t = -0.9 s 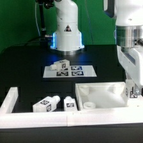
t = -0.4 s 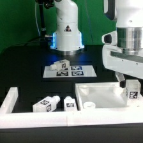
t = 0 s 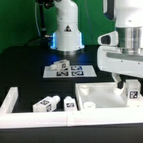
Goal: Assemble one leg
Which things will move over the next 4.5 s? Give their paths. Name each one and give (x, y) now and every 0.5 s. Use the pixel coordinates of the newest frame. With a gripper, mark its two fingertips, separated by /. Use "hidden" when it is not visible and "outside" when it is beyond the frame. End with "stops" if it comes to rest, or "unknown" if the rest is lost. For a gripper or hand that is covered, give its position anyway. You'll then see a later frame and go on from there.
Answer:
white table leg with tags: (133, 94) (133, 94) (132, 94) (132, 94) (132, 94) (133, 94) (133, 94) (129, 93) (127, 94) (128, 93)
white square tabletop: (105, 98) (105, 98) (105, 98) (105, 98) (105, 98) (105, 98) (105, 98) (104, 96) (103, 95) (103, 97)
gripper: (123, 88)/outside (125, 91)/(141, 92) (127, 90)/(137, 93) (130, 89)/(132, 93) (122, 88)/(139, 96) (121, 89)/outside (122, 91)/outside (124, 91)/(136, 93) (123, 90)/(134, 93) (122, 83)/outside

